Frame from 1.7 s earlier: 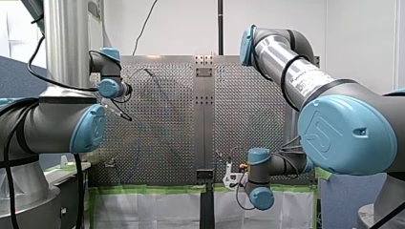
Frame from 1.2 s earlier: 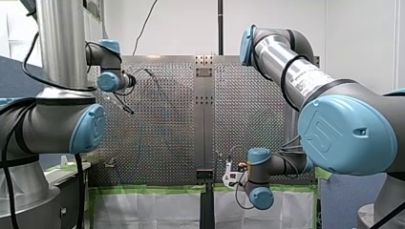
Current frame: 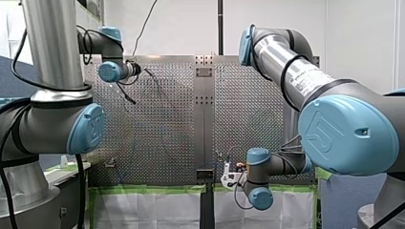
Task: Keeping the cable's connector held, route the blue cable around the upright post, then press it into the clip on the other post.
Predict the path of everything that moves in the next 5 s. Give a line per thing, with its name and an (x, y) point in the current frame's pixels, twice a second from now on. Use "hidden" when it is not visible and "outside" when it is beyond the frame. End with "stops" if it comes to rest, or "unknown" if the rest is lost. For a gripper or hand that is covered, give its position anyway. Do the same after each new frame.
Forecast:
robot's left gripper: (138, 66) (137, 63) (133, 54) (140, 58) (144, 65) (144, 56) (148, 58) (146, 60) (140, 59) (139, 59) (146, 58)

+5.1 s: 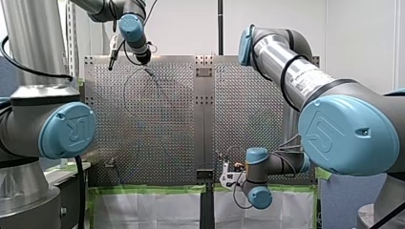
robot's left gripper: (148, 58) (155, 66) (156, 65) (160, 63) (162, 67) (162, 72) (162, 79) (159, 78) (159, 83) (160, 90) (158, 93)

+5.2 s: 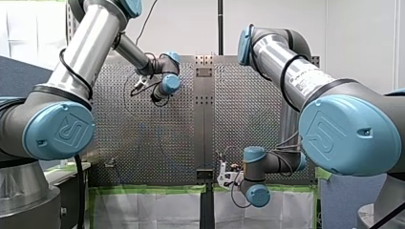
robot's left gripper: (157, 97) (158, 110) (159, 112) (160, 125) (160, 129) (161, 130) (164, 133) (160, 142) (164, 153) (166, 159) (172, 167)

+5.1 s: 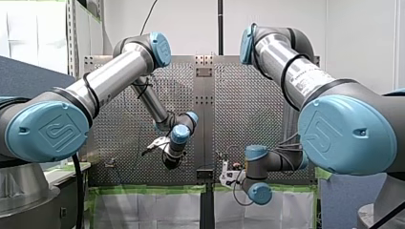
robot's left gripper: (173, 167) (179, 170) (183, 169) (183, 173) (192, 177) (198, 175) (199, 175) (201, 172) (199, 174) (200, 173) (203, 174)

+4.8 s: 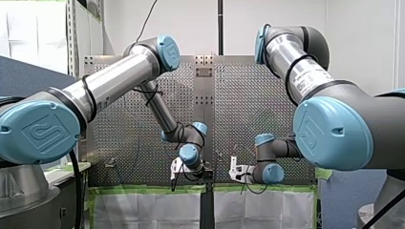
robot's left gripper: (203, 173) (204, 174) (208, 173) (208, 173) (208, 173) (205, 175) (205, 176) (205, 175) (207, 174) (208, 172) (210, 168)
robot's right gripper: (240, 176) (239, 176) (238, 176) (238, 176) (238, 176) (241, 175) (244, 174) (246, 182) (249, 181) (253, 177) (252, 173)

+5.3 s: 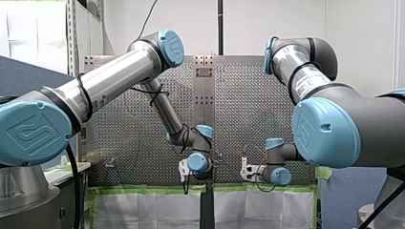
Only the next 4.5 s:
robot's left gripper: (211, 166) (212, 155) (214, 158) (213, 163) (212, 163) (212, 163) (212, 163) (213, 162) (214, 160) (214, 159)
robot's right gripper: (252, 171) (251, 169) (251, 167) (251, 167) (250, 165) (250, 163) stops

